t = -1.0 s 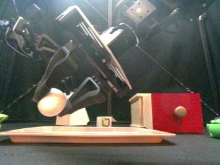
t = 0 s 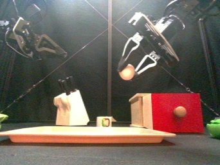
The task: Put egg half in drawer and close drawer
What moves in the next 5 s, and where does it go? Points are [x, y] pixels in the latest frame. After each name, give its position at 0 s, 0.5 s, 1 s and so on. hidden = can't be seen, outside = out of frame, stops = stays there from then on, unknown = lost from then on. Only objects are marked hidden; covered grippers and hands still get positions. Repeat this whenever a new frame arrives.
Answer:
tan egg half: [127, 72] [160, 77] [166, 84] hidden hidden hidden hidden hidden hidden hidden hidden
robot's left gripper: [57, 51] [57, 51] [57, 53] [56, 54] [56, 54] [56, 54] [56, 54] [57, 54] [59, 51] [65, 50] [90, 50]
robot's right gripper: [132, 67] [164, 71] [171, 79] [172, 81] [172, 81] [174, 82] [174, 81] [173, 80] [168, 70] [167, 64] [174, 64]

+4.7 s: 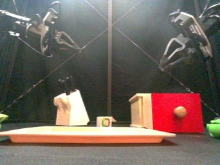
red wooden drawer: [170, 112] [170, 112] [170, 112] [170, 112] [170, 112] [170, 112] [169, 112] [166, 112] [163, 111] [159, 111] [158, 111]
robot's left gripper: [73, 48] [102, 56] [125, 73] [132, 87] [131, 92] [128, 94] [130, 97] [130, 97] [130, 97] [130, 97] [128, 80]
robot's right gripper: [169, 61] [177, 64] [184, 75] [189, 84] [186, 90] [182, 91] [179, 92] [171, 93] [163, 94] [162, 96] [160, 89]

